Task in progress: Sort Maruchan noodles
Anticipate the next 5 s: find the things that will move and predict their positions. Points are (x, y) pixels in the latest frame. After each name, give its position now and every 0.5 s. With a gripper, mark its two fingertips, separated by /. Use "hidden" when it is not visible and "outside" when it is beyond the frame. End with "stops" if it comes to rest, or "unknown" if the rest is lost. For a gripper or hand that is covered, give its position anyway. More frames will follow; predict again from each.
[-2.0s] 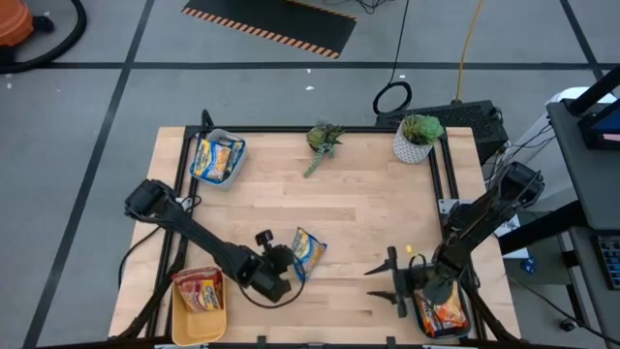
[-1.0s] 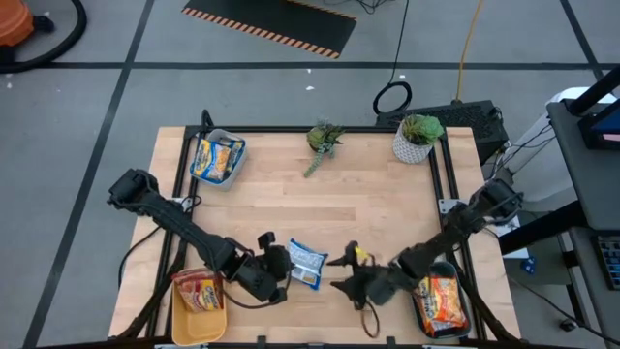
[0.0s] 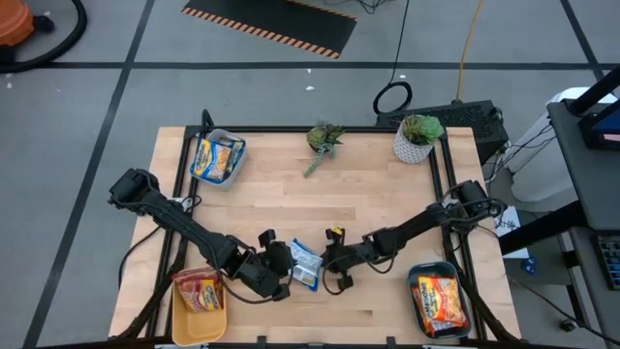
blue Maruchan noodle packet: (302, 265) (314, 263) (322, 262) (324, 261) (326, 259) (327, 259) (329, 253) (297, 185) (258, 148) (231, 129) (224, 131)
robot's left gripper: (297, 261)/(297, 263) (304, 263)/(304, 265) (314, 257)/(317, 276) (323, 240)/(330, 267) (323, 247)/(328, 267) (324, 251)/(326, 262) (323, 247)/(324, 257) (289, 184)/(294, 193) (244, 144)/(250, 150) (221, 130)/(228, 135) (213, 132)/(220, 138)
robot's right gripper: (320, 263)/(319, 257) (324, 252)/(324, 252) (332, 254)/(332, 254) (332, 250)/(332, 250) (332, 250)/(332, 250) (332, 250)/(332, 250) (350, 249)/(350, 239) (376, 240)/(376, 228) (378, 222)/(380, 210) (383, 203)/(386, 192) (385, 200)/(388, 189)

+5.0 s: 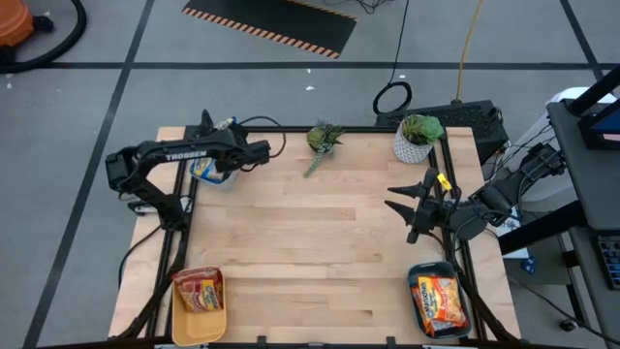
blue Maruchan noodle packet: (224, 131) (216, 142) (218, 147) (219, 150) stops
robot's left gripper: (213, 132)/(220, 138) (206, 140)/(212, 146) (211, 150)/(222, 159) (225, 147)/(240, 156) (268, 157)/(274, 169) (282, 174)/(283, 180) (281, 183)/(281, 188) (281, 185)/(281, 185) (277, 184)/(277, 184) (269, 188)/(269, 188) (258, 189)/(258, 189)
robot's right gripper: (385, 200)/(388, 189) (385, 200)/(388, 189) (385, 200)/(388, 190) (385, 201)/(388, 190) (389, 207)/(390, 199) (398, 204)/(398, 204) (402, 206)/(402, 206) (402, 207)/(402, 207) (395, 206)/(395, 206) (391, 211)/(391, 211) (392, 211)/(392, 211)

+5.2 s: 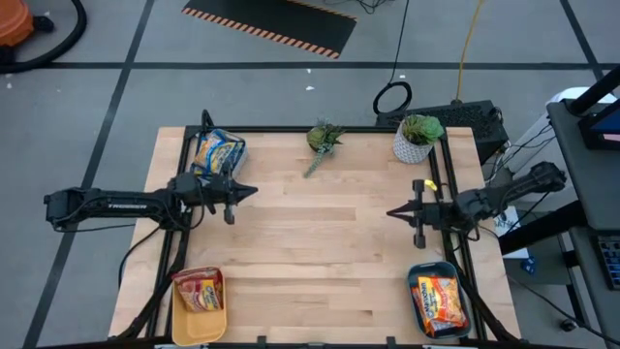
robot's left gripper: (258, 189)/(258, 189) (258, 189)/(258, 189) (258, 188)/(258, 189) (258, 189)/(258, 190) (258, 189)/(258, 190) (254, 195)/(254, 196) (248, 206)/(248, 206) (246, 217)/(246, 217) (242, 214)/(242, 214) stops
robot's right gripper: (387, 214)/(387, 214) (385, 229)/(385, 229) (384, 220)/(384, 220) (388, 214)/(388, 214) (388, 207)/(388, 207) stops

